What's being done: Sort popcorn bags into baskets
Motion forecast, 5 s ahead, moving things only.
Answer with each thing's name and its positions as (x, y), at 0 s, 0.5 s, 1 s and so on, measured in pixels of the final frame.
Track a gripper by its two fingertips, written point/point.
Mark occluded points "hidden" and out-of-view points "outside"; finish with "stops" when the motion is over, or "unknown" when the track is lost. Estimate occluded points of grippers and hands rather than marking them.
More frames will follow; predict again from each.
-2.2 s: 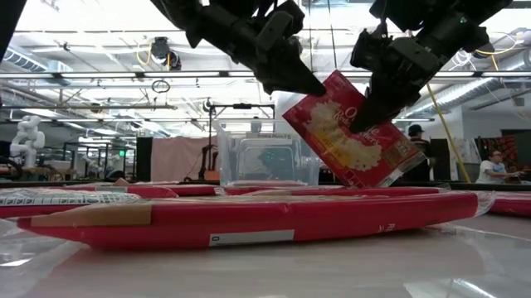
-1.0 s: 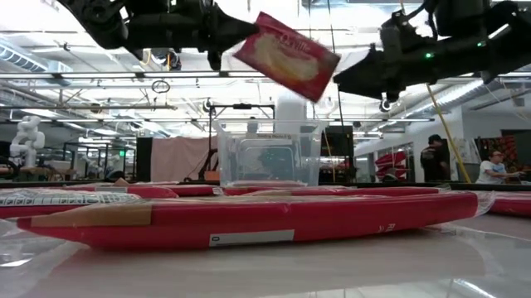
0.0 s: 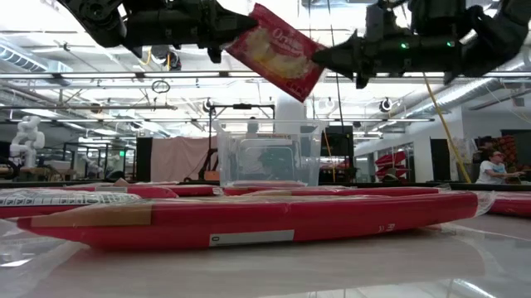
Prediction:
red popcorn bag: (277, 52) (268, 59) (256, 47) (259, 74) (265, 111) (272, 149) (268, 180) stops
robot's left gripper: (259, 27)/(258, 23) (215, 41)/(219, 29) (203, 52)/(203, 42) (198, 67)/(196, 56) (196, 62)/(193, 51) (196, 62)/(193, 51) (196, 62)/(193, 51) (187, 78)/(183, 67) (177, 95)/(176, 86) (189, 143)/(190, 140) (196, 149)/(198, 147)
robot's right gripper: (311, 57)/(311, 57) (300, 58)/(300, 59) (286, 37)/(286, 37) (282, 76)/(282, 76) (282, 110)/(282, 111) (290, 128)/(291, 128) (288, 125)/(290, 127) (271, 64)/(272, 69) (289, 79)/(291, 84) (312, 139)/(318, 143) (340, 178)/(348, 179)

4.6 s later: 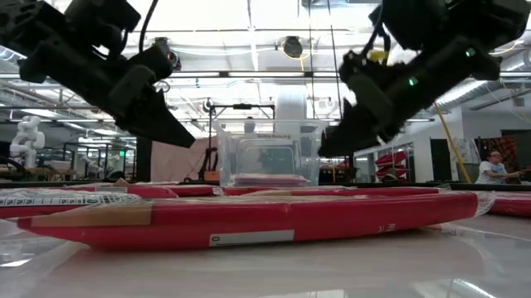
red popcorn bag: (285, 190) (285, 190) (285, 190) (270, 186) (259, 168) (265, 145) (271, 137) (272, 137) (264, 119) (278, 65) (285, 22)
robot's left gripper: (192, 145)/(193, 142) (197, 148)/(198, 146) (205, 137)/(207, 134) (204, 138)/(206, 136) (211, 125)/(214, 123) (228, 112)/(232, 96) (256, 123)/(256, 109) (280, 103)/(280, 102) (266, 87)/(266, 85) (270, 28)/(270, 26) outside
robot's right gripper: (321, 156)/(327, 158) (340, 179)/(347, 181) (343, 192)/(350, 198) (328, 199)/(329, 200) (308, 137)/(308, 137) (304, 101)/(304, 101) (300, 80)/(300, 80) (305, 87)/(305, 87) (320, 114)/(324, 114) (336, 130)/(337, 138) (334, 78)/(333, 90)

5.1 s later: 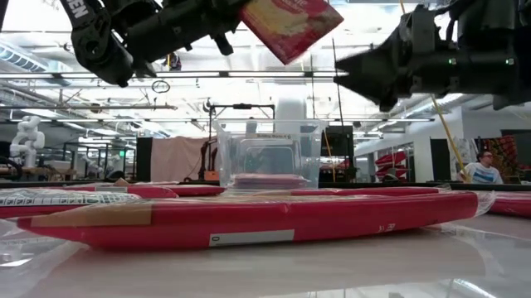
red popcorn bag: (286, 14) (286, 8) (283, 9) (279, 15) (280, 16) (280, 11) (281, 15) (286, 41) (292, 80) (295, 106) (296, 112)
robot's left gripper: outside outside outside outside outside outside outside (258, 18)/(257, 2) (248, 44)/(247, 30) (247, 76)/(244, 62) (267, 98)/(264, 91)
robot's right gripper: (334, 67)/(333, 81) (309, 17)/(311, 31) (305, 26)/(309, 40) (303, 34)/(307, 46) (302, 41)/(307, 53) (304, 20)/(306, 34) (306, 24)/(306, 25) (314, 32)/(314, 33) (325, 73)/(325, 73) (325, 89)/(325, 89) (327, 95)/(327, 95)

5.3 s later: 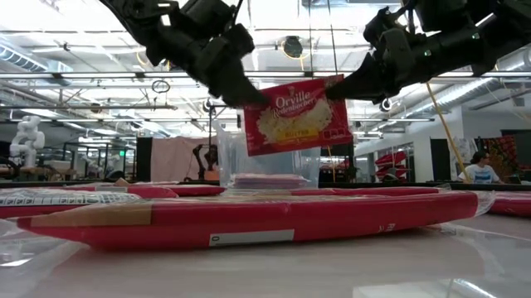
red popcorn bag: (297, 115) (294, 108) (276, 52) (267, 36) (270, 99) (271, 131) (263, 142) (262, 145) (267, 168) (269, 174) (269, 174)
robot's left gripper: (269, 111)/(267, 106) (272, 98)/(272, 97) (256, 45)/(256, 44) (253, 33)/(253, 33) (258, 93)/(258, 93) (260, 122)/(261, 122) (257, 126)/(258, 125) (255, 128)/(256, 127) (248, 121)/(253, 120) (237, 88)/(241, 86) (232, 89)/(231, 85)
robot's right gripper: (326, 94)/(326, 94) (325, 89)/(325, 90) (329, 87)/(333, 93) (336, 88)/(338, 95) (339, 87)/(340, 95) (339, 88)/(340, 96) (339, 88)/(340, 96) (339, 87)/(340, 96) (339, 87)/(340, 96) (340, 89)/(341, 98) (366, 103)/(364, 119)

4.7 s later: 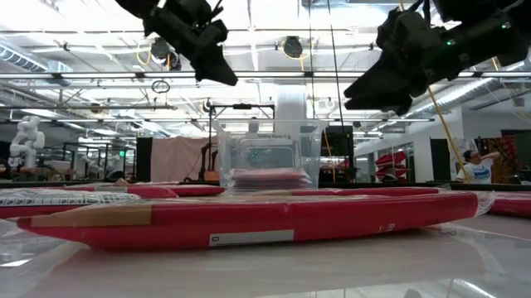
red popcorn bag: (365, 194) (365, 194) (341, 187) (316, 181) (292, 175) (287, 168) (284, 161) (285, 135) (292, 83) (311, 48) (308, 53)
robot's left gripper: (236, 85)/(238, 82) (230, 98)/(228, 94) (225, 102)/(224, 99) (227, 100)/(226, 96) (222, 101)/(218, 98) (234, 131)/(227, 133) (254, 149)/(253, 151) (248, 129)/(247, 130) (248, 69)/(247, 71) (256, 33)/(254, 37) (254, 33)/(252, 39)
robot's right gripper: (345, 95)/(346, 106) (381, 134)/(376, 148) (400, 187)/(381, 186) (375, 203)/(370, 200) (333, 157)/(333, 157) (319, 143)/(319, 143) (311, 130)/(311, 130) (311, 113)/(310, 119) (297, 58)/(297, 83) (280, 43)/(278, 77) (268, 28)/(263, 67)

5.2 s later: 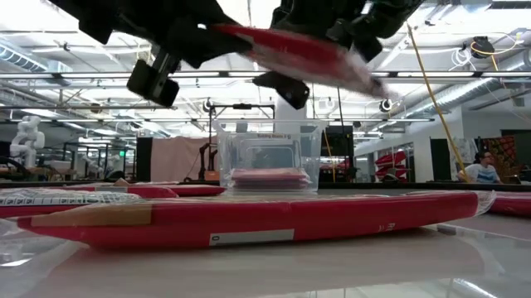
red popcorn bag: (305, 58) (305, 84) (309, 70) (294, 35) (300, 17) (301, 4) (286, 1) (267, 2) (265, 22) (262, 82) (266, 119)
robot's left gripper: (250, 41)/(248, 45) (257, 55)/(254, 61) (267, 29)/(261, 62) (232, 108)/(242, 116) (249, 79)/(252, 62) (255, 46)/(258, 20) (255, 28)/outside (256, 13)/(256, 2) (246, 52)/(246, 50) (224, 111)/(224, 109) (229, 140)/(228, 139)
robot's right gripper: (262, 39)/(255, 80) (263, 59)/(261, 66) (282, 37)/(281, 39) (285, 4)/(284, 5) outside outside outside outside (282, 0)/(284, 11) (306, 35)/(311, 51) (285, 55)/(291, 68)

